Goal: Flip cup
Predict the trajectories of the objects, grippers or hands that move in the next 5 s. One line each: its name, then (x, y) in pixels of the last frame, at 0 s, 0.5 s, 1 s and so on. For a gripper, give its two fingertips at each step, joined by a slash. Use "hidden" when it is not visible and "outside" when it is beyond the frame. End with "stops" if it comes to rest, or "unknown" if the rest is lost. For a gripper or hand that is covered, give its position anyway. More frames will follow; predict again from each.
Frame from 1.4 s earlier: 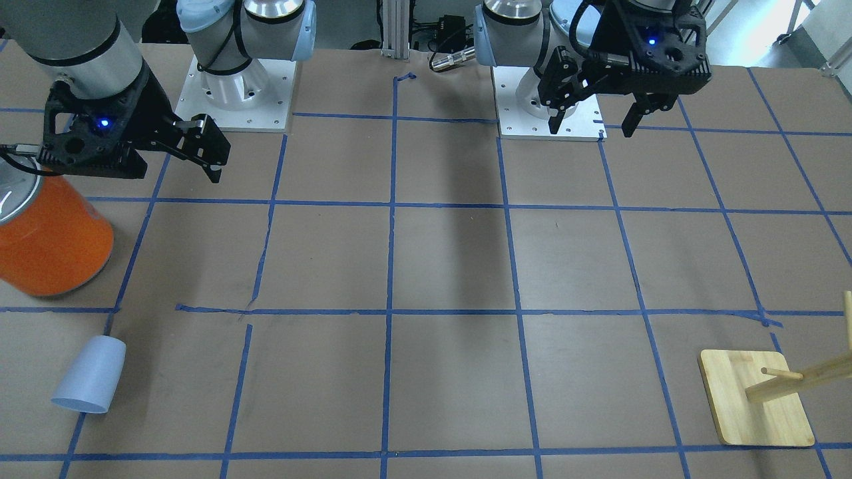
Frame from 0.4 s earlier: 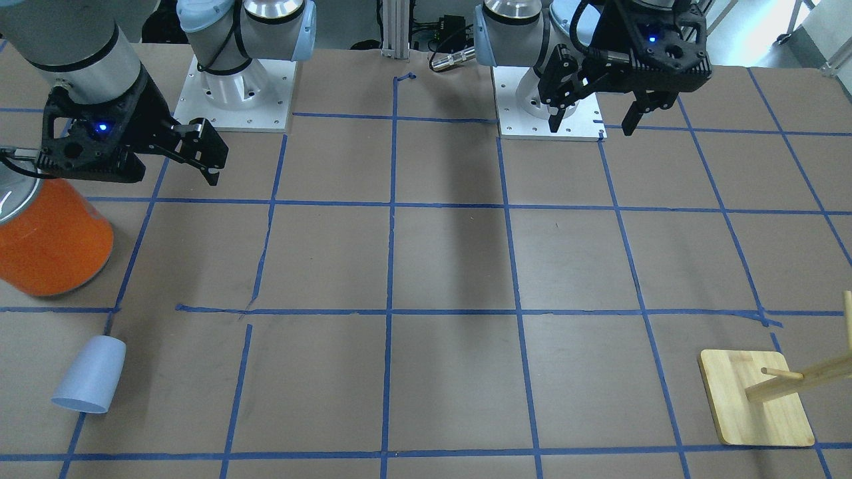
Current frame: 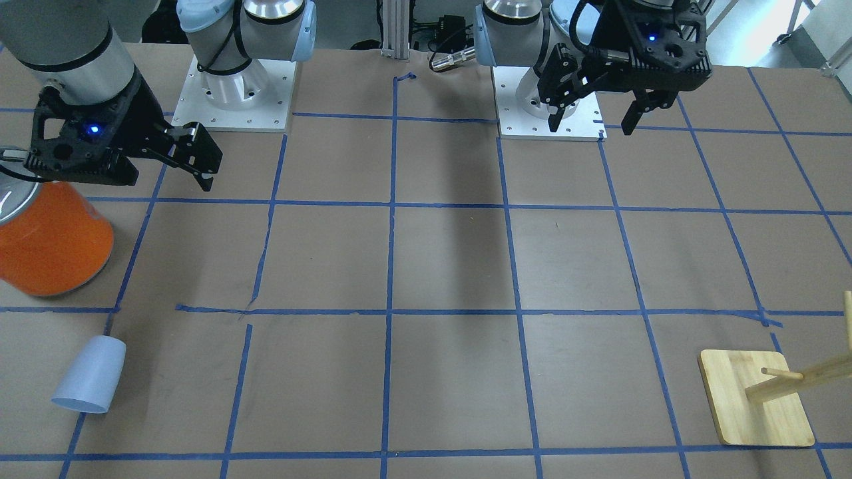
light blue cup: (90, 374) (90, 374) (90, 374) (90, 374) (90, 374) (90, 374) (101, 377) (122, 385) (144, 392) (257, 379) (343, 364)
robot's right gripper: (208, 186)/(139, 180) (207, 192)/(139, 186) (182, 235)/(118, 226) (149, 307)/(92, 292) (136, 342)/(79, 326) (130, 370)/(77, 353) (124, 383)/(72, 365) (121, 386)/(76, 370) (145, 385)/(98, 377) (276, 361)/(230, 382) (369, 330)/(353, 368)

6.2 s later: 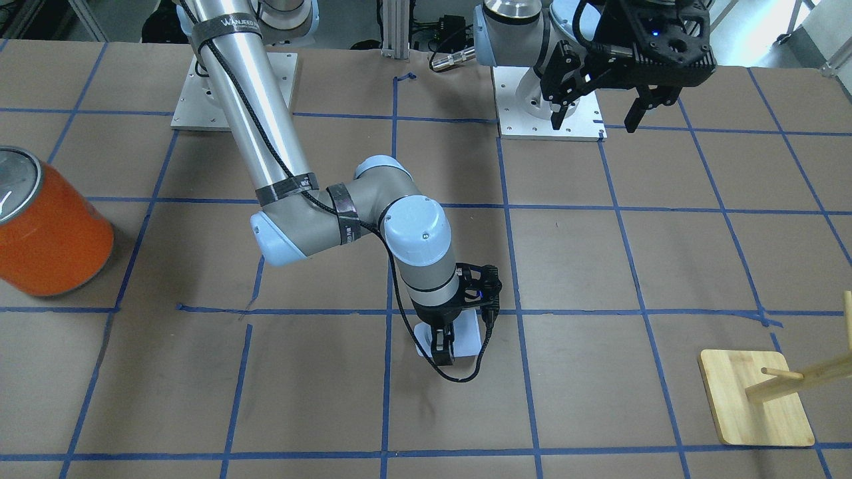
robot's left gripper: (624, 130)/(556, 127) (624, 129)/(556, 127) (622, 129)/(554, 126) (625, 139)/(559, 132) (612, 182)/(553, 167) (569, 243)/(527, 222) (531, 295)/(498, 272) (515, 329)/(487, 307) (498, 338)/(476, 324) (479, 333)/(458, 326) (461, 333)/(446, 328)
robot's right gripper: (450, 319)/(449, 356) (451, 318)/(450, 357) (450, 308)/(445, 354) (391, 300)/(357, 342) (251, 275)/(186, 293) (202, 222)/(133, 222) (194, 167)/(123, 161) (200, 194)/(132, 187) (202, 195)/(135, 188) (200, 195)/(132, 189) (196, 201)/(127, 194)

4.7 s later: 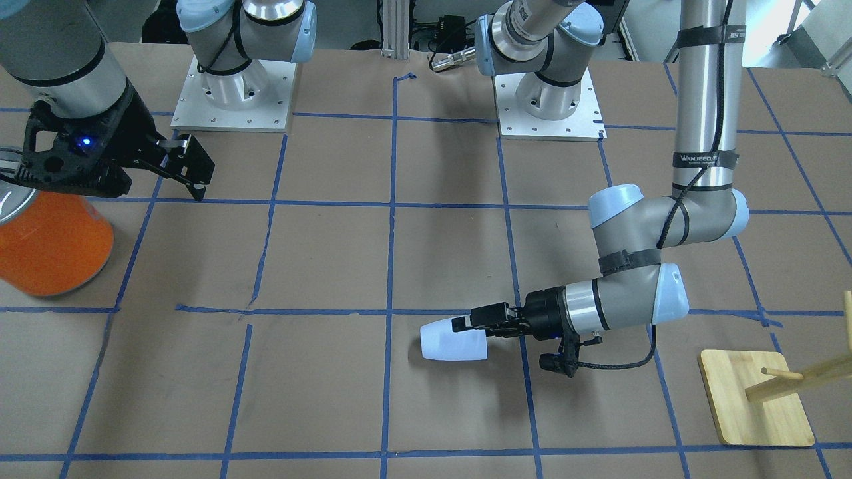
light blue cup: (454, 338) (459, 337) (464, 335) (470, 334) (527, 350) (586, 367) (605, 370) stops
robot's left gripper: (471, 332)/(451, 326) (453, 332)/(446, 330) (449, 328)/(448, 328) (469, 326)/(467, 326) (533, 328)/(531, 328) (580, 351)/(577, 351) (596, 359)/(593, 359) (607, 354)/(582, 351) (610, 316)/(562, 308) (614, 222)/(558, 211) (624, 165)/(564, 154)

